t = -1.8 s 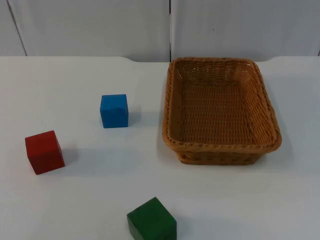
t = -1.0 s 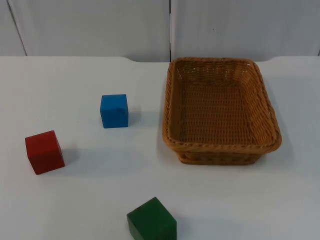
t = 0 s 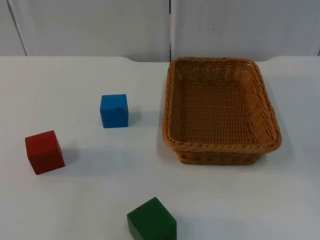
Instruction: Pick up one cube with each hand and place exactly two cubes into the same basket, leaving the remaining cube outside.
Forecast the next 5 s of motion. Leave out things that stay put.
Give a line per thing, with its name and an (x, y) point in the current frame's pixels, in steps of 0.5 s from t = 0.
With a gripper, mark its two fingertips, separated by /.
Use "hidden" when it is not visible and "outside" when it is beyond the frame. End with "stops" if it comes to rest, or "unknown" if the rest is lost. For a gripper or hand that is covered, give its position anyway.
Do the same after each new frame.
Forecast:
robot's left gripper: outside outside outside outside outside outside/(4, 69) outside/(22, 92) (1, 126)/(44, 130) (18, 140)/(58, 142) (22, 152)/(62, 150) (25, 157)/(65, 154)
robot's right gripper: outside outside outside outside outside outside (145, 47)/(167, 28) (129, 60)/(147, 38) (120, 92)/(131, 65) (109, 102)/(121, 75) (112, 123)/(123, 97)

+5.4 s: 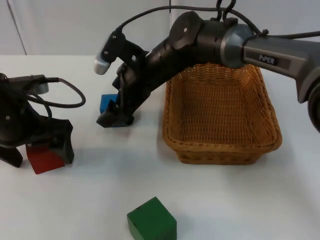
red cube: (45, 152) (43, 152) (42, 151) (40, 151) (34, 116) (28, 103) (47, 86) (98, 61) (132, 39) (168, 46) (186, 78)
blue cube: (114, 110) (112, 109) (110, 108) (107, 103) (103, 49) hidden hidden hidden hidden (223, 1) (220, 34)
robot's left gripper: (26, 164)/(66, 161) (26, 163)/(66, 161) (30, 164)/(63, 161) (33, 165)/(58, 163) (28, 131)/(55, 128) (20, 118)/(49, 114) (28, 109)/(57, 103) (92, 74)/(121, 70) (125, 44)/(155, 41) (166, 61)/(194, 63) (183, 80)/(208, 84)
robot's right gripper: (103, 120)/(114, 93) (106, 130)/(117, 104) (108, 119)/(115, 104) (105, 113)/(111, 98) (101, 59)/(108, 44) outside outside outside outside outside (211, 34)/(224, 27)

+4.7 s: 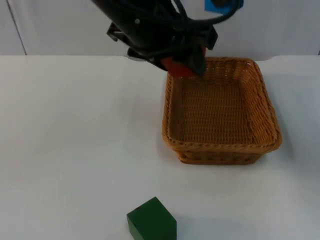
red cube: (183, 56) (188, 92) (190, 102) (192, 112) (196, 120) (198, 123) stops
blue cube: (223, 1) (218, 57) (216, 67) (214, 78) (215, 86) (215, 89) stops
brown wicker basket: (220, 110) (220, 110) (217, 111) (215, 113) (212, 114) stops
robot's left gripper: (175, 65)/(202, 68) (183, 98)/(206, 103) (183, 112)/(206, 117) (185, 123)/(207, 128) (185, 124)/(212, 129) (189, 89)/(226, 92) (190, 10)/(233, 9) outside outside outside outside
robot's right gripper: (216, 0)/outside (209, 59)/(222, 52) (207, 85)/(220, 78) (207, 85)/(220, 79) (206, 85)/(220, 77) (206, 57)/(223, 50) outside outside outside outside outside

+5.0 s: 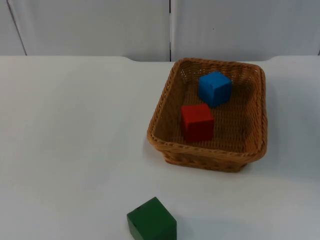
robot's left gripper: outside outside outside outside/(42, 3) outside outside outside outside outside outside outside

